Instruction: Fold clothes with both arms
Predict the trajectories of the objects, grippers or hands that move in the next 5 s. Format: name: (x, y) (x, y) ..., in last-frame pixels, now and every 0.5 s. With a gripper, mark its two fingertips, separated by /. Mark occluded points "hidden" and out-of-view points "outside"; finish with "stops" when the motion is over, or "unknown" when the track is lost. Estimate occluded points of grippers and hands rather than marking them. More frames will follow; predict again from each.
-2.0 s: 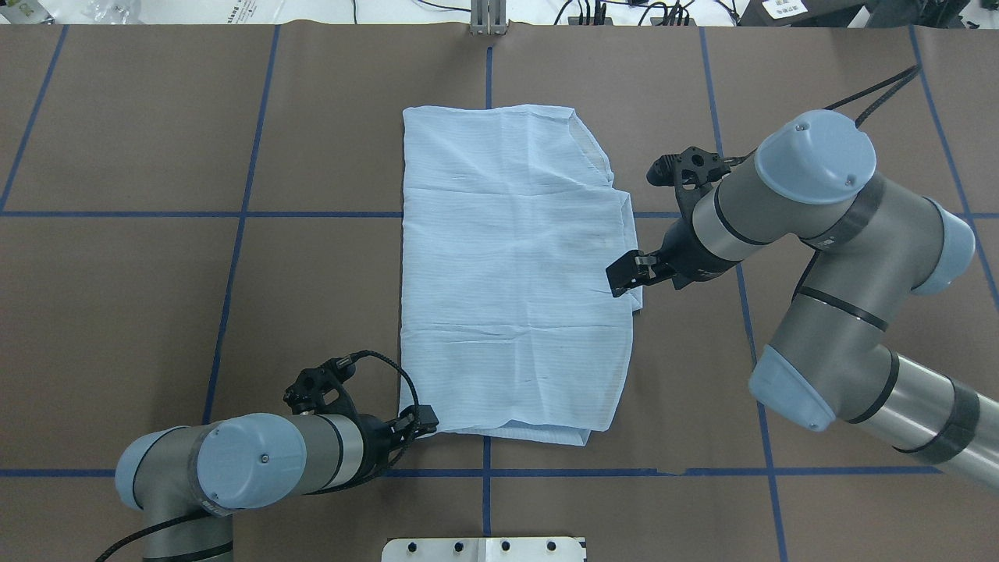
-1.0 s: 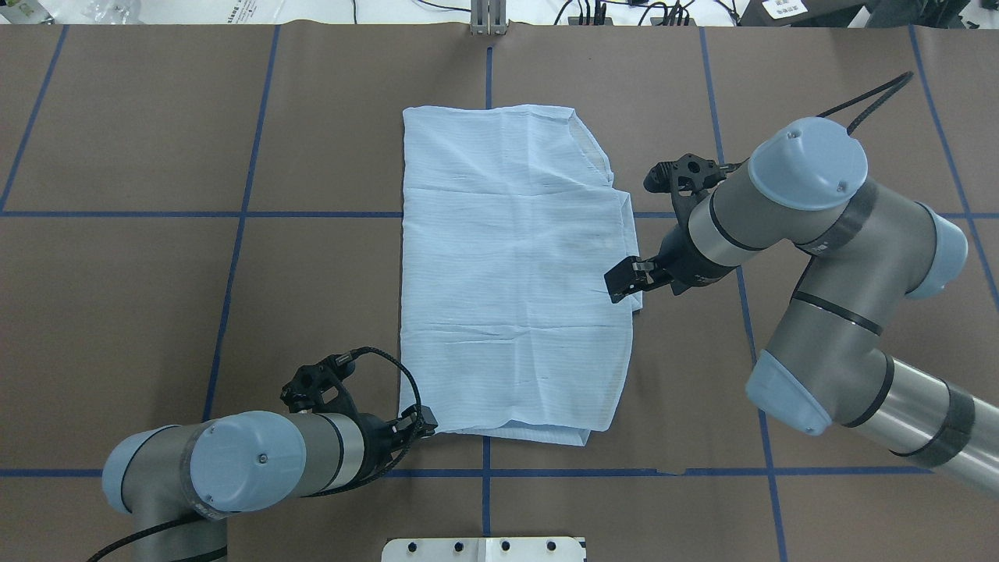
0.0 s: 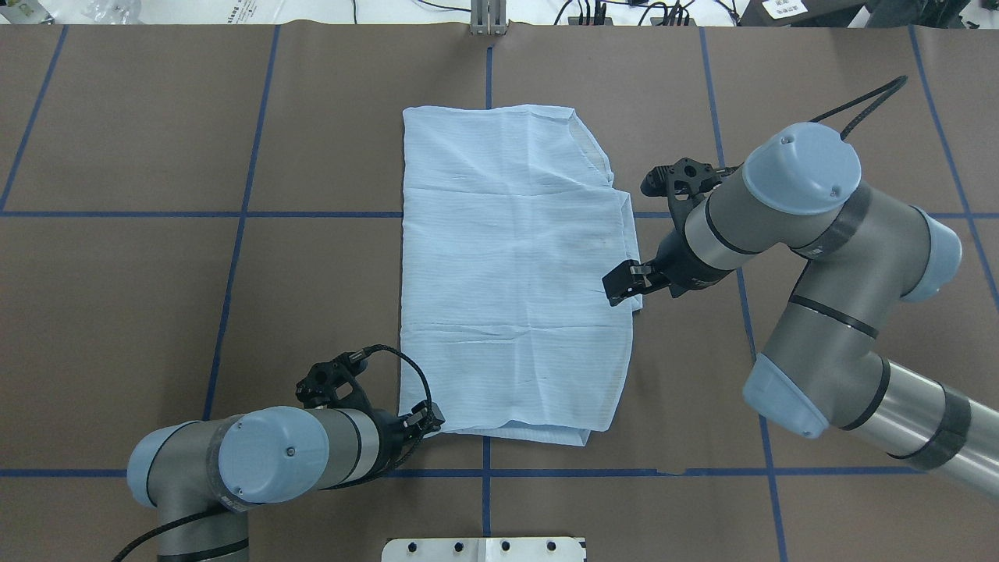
robot's left gripper: (399, 445)/(435, 422) (395, 445)/(432, 423) (399, 444)/(431, 424) (406, 438)/(427, 425) (409, 431)/(423, 422) (417, 421)/(418, 421) stops
robot's right gripper: (612, 299)/(668, 292) (612, 299)/(669, 291) (612, 299)/(668, 291) (612, 299)/(669, 291) (612, 300)/(668, 292) (606, 301)/(664, 297) (563, 347)/(623, 360) (545, 400)/(599, 433) (549, 409)/(599, 449) (553, 413)/(602, 451) (555, 417)/(598, 450)

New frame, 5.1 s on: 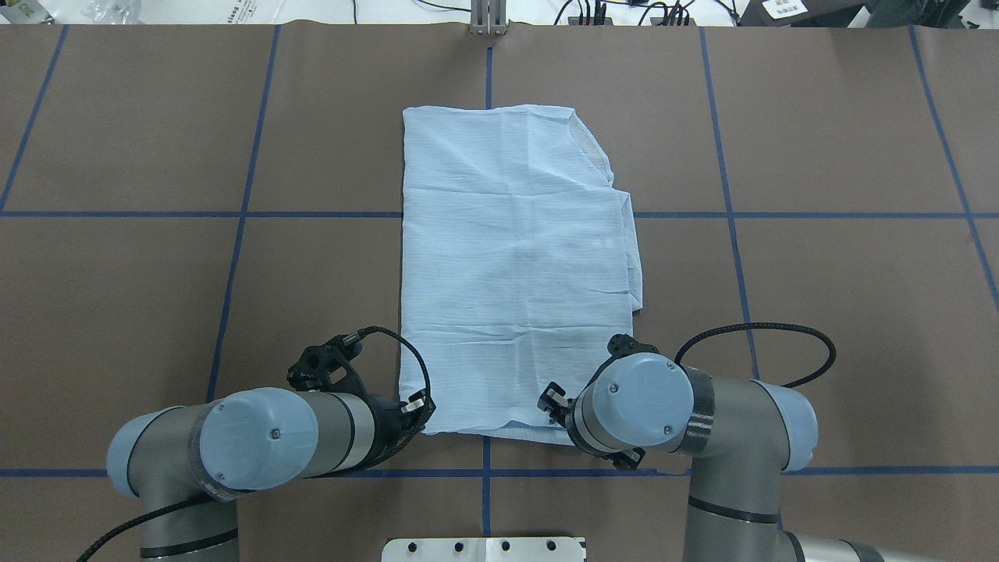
light blue shirt: (515, 273) (515, 273) (515, 273) (515, 273) (514, 276) (507, 297) (499, 336) (492, 344) (492, 326) (495, 307) (495, 304)
robot's left gripper: (418, 422)/(418, 422) (418, 421)/(418, 421) (418, 422)/(418, 422) (418, 422)/(419, 422) (414, 424)/(414, 424) (404, 440)/(404, 440) (380, 479)/(381, 479) (374, 494)/(375, 494) (369, 401)/(369, 400) (393, 308)/(394, 307) (386, 255)/(386, 254)
robot's right gripper: (555, 417)/(596, 449) (553, 419)/(587, 445) (559, 424)/(577, 438) (567, 427)/(568, 427) (561, 424)/(561, 424) (548, 434)/(548, 434) (565, 460)/(566, 461) (575, 444)/(575, 445) (557, 340)/(558, 341) (560, 265)/(560, 265) (534, 240)/(534, 240)

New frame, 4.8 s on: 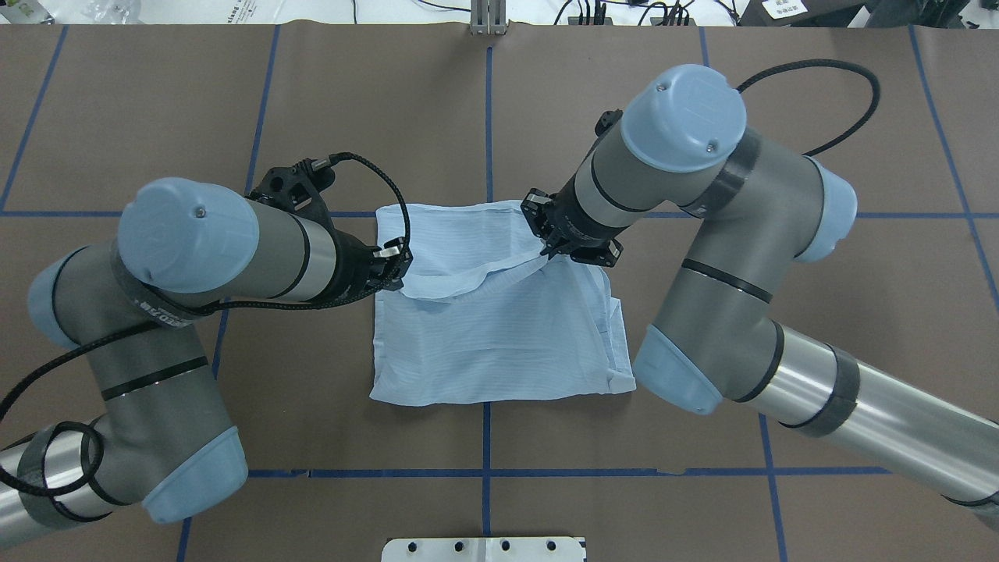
robot's left gripper: (394, 276)/(394, 275) (392, 234)/(393, 233) (401, 223)/(402, 222) (402, 221)/(403, 221) (390, 223)/(405, 215) (353, 220)/(399, 194) (269, 197)/(322, 178) (131, 144)/(193, 142) outside outside outside
robot's right gripper: (542, 249)/(543, 249) (539, 234)/(540, 234) (534, 225)/(534, 226) (535, 216)/(536, 217) (516, 196)/(555, 220) (508, 177)/(558, 206) (598, 151)/(655, 167) (781, 123)/(843, 118) (960, 139)/outside outside outside

